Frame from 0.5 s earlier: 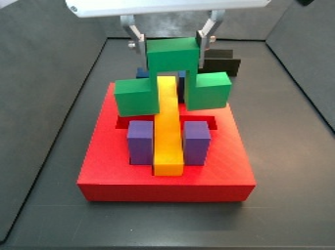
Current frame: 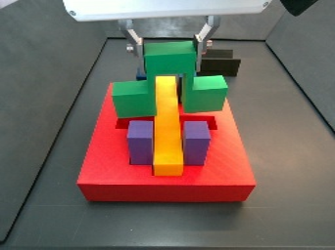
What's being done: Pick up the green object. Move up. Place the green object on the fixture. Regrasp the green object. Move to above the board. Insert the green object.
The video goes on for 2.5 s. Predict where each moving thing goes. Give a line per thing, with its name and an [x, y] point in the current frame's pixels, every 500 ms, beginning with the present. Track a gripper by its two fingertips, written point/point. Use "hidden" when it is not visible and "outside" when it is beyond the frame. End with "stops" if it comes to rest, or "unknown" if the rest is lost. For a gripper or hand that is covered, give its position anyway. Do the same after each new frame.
green arch block: [170, 82] [164, 85] [166, 90] [167, 95] [167, 102] [167, 113]
gripper: [183, 67]/[155, 69] [177, 71]/[150, 72] [180, 82]/[154, 83] [180, 83]/[154, 83] [179, 90]/[154, 90] [179, 106]/[156, 107]

